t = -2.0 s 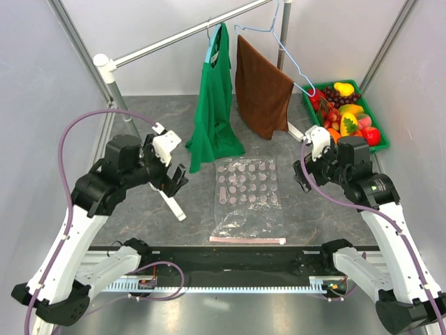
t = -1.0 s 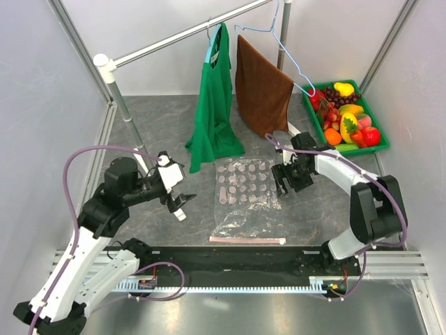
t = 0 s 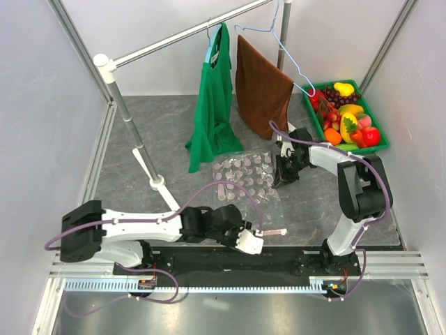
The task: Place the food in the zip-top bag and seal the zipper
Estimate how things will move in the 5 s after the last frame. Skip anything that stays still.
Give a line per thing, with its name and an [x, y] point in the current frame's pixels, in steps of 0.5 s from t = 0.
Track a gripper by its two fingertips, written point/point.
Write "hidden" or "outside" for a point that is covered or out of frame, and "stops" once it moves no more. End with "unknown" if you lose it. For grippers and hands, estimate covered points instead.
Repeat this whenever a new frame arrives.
clear zip-top bag with pink dots: [247, 194] [247, 194] [246, 194] [251, 185] [255, 171] [262, 166] [271, 163] [268, 160] [250, 157] [250, 161] [255, 163]
light blue wire hanger: [275, 51] [275, 51] [275, 51] [275, 51] [282, 46] stops
robot's left gripper: [241, 227]/[238, 238] [245, 226]/[243, 237] [246, 228]/[245, 233] [258, 211]/[258, 211] [267, 170]/[267, 170] [266, 155]/[266, 155] [268, 162]/[268, 162] [271, 149]/[271, 149] [262, 145]/[262, 145] [269, 151]/[269, 151] [260, 147]/[260, 147]
robot's right gripper: [274, 187]/[274, 187] [273, 187]/[273, 187] [273, 187]/[273, 187] [266, 166]/[282, 169] [298, 117]/[318, 116] [296, 132]/[313, 129] [290, 145]/[302, 147] [289, 144]/[300, 147] [283, 138]/[294, 142] [271, 148]/[280, 151] [287, 156]/[287, 156]

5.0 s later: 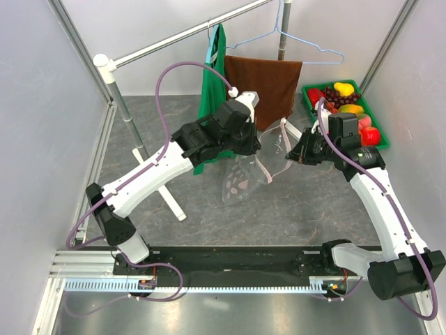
carrot with green leaves: [355, 133] hidden hidden hidden [355, 133] [355, 133] [355, 133] [356, 133] [354, 129] [323, 103] [274, 153]
robot's left gripper: [260, 147]/[260, 147] [236, 147]/[236, 147] [239, 153]/[239, 153] [245, 154]/[245, 154] [253, 153]/[253, 153] [253, 153]/[253, 153] [255, 154]/[255, 154] stops
robot's right gripper: [287, 156]/[287, 156] [299, 161]/[299, 161] [293, 158]/[293, 158] [288, 154]/[306, 146] [322, 127]/[344, 126] [353, 128]/[375, 124] [348, 140]/[365, 126] [350, 137]/[363, 125] [352, 132]/[360, 126] [317, 99]/[326, 91] [269, 144]/[275, 139]

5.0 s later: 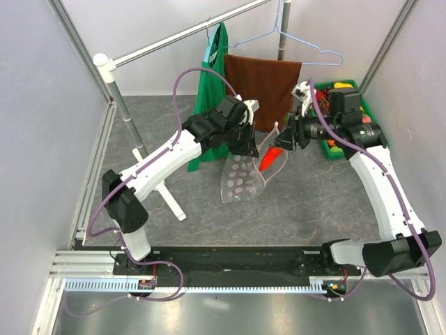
carrot with green leaves: [275, 151] [265, 171] [263, 175] [263, 176] [262, 176] [240, 179] [232, 176] [232, 176] [232, 175] [226, 172] [226, 172]
oblong yellow mango: hidden [348, 128] [348, 128] [348, 127] [348, 127] [347, 125] [343, 94] [277, 120] [270, 150] [238, 179] [237, 179]
robot's right gripper: [271, 143]/[276, 139] [283, 126]/[299, 119] [335, 118]/[355, 119] [342, 121]/[363, 124] [339, 123]/[358, 126] [343, 125]/[356, 127] [342, 94]/[356, 95] [275, 123]/[282, 120] [266, 146]/[280, 143] [308, 101]/[327, 102] [323, 131]/[343, 133]

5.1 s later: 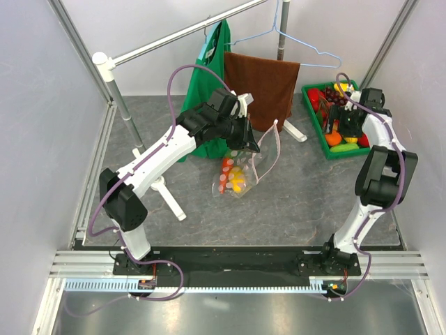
clear zip-top bag with pink dots: [247, 163] [247, 163] [247, 163] [247, 163] [248, 164] [251, 166] [249, 165] [248, 162] [246, 152] [250, 155] [251, 154]
round orange: [332, 137] [333, 137] [339, 129] [316, 103] [265, 148] [254, 177] [251, 174] [244, 170] [227, 165] [227, 170] [229, 170]
green shirt: [208, 98] [208, 98] [208, 98] [208, 98] [208, 98] [208, 98] [208, 99] [208, 100] [210, 102] [215, 105] [215, 105]
robot's left gripper: [258, 150]/[258, 150] [258, 150]/[258, 150] [258, 150]/[258, 150] [258, 150]/[258, 150] [257, 152]/[257, 152] [258, 151]/[258, 151] [258, 152]/[258, 152] [251, 149]/[251, 149] [229, 134]/[229, 134] [243, 142]/[243, 142] [248, 138]/[248, 138]
robot's right gripper: [324, 133]/[344, 135] [326, 134]/[343, 140] [332, 131]/[345, 137] [311, 102]/[322, 102] [265, 149]/[276, 144] [267, 152]/[283, 145] [274, 156]/[288, 152] [276, 156]/[276, 156] [277, 151]/[277, 151] [291, 150]/[299, 149] [324, 111]/[340, 111]

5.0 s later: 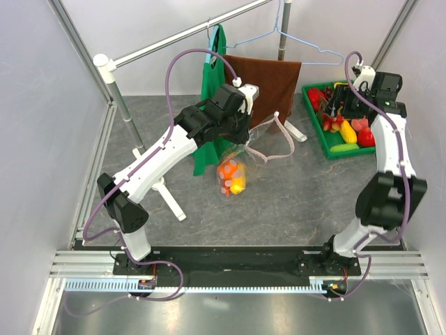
bunch of red lychees: [330, 117] [330, 117] [330, 117] [330, 117] [330, 116] [335, 109] [354, 95] [345, 123] [311, 124] [281, 134] [274, 149]
brown towel: [261, 92] [259, 91] [252, 89] [247, 87] [254, 89] [265, 93] [263, 93] [252, 78] [263, 84] [261, 86] [261, 88]
light blue wire hanger: [280, 45] [279, 43] [273, 45] [267, 45] [273, 43] [281, 47] [278, 53] [265, 50] [266, 50] [267, 51] [269, 52]
robot's right gripper: [324, 110]/[341, 111] [320, 94]/[335, 91] [316, 93]/[331, 88] [315, 100]/[327, 96] [321, 103]/[325, 102] [345, 86]/[345, 86] [368, 79]/[368, 79] [360, 104]/[360, 104] [320, 101]/[320, 101] [278, 120]/[278, 120] [279, 139]/[279, 139]

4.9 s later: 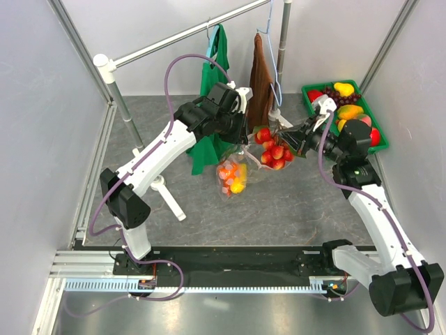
clear zip-top bag with pink dots: [251, 159] [250, 164] [250, 165] [250, 161] [249, 160] [249, 160] [256, 159] [257, 160] [252, 169] stops
carrot with green leaves: [227, 179] [227, 179] [227, 178] [227, 178] [226, 179] [225, 179] [242, 184] [245, 184] [240, 200] stops
oblong yellow mango: [238, 178] [238, 177] [238, 177] [238, 177] [237, 179] [235, 181] [255, 184] [260, 184] [254, 197] [254, 200] [255, 201]
round orange: [227, 171] [227, 171] [227, 171] [226, 170] [226, 171] [225, 173] [238, 176] [241, 177] [238, 196] [239, 199] [240, 200]
bunch of red lychees: [276, 147] [269, 154] [263, 158] [257, 160] [249, 161] [249, 167] [257, 171] [256, 168] [247, 181] stops
robot's left gripper: [247, 142]/[247, 142] [249, 144]/[249, 144] [250, 144]/[250, 144] [247, 140]/[247, 140] [248, 139]/[248, 139] [247, 145]/[247, 145] [241, 142]/[241, 142] [241, 143]/[241, 143] [234, 143]/[234, 143] [243, 143]/[243, 143] [244, 142]/[244, 142]
robot's right gripper: [279, 132]/[279, 132] [270, 144]/[270, 144] [258, 151]/[261, 147] [271, 135]/[288, 123] [286, 151]/[298, 148] [285, 156]/[285, 156] [282, 144]/[282, 144] [282, 145]/[282, 145] [278, 146]/[278, 146] [316, 123]/[332, 122] [353, 119]/[373, 120]

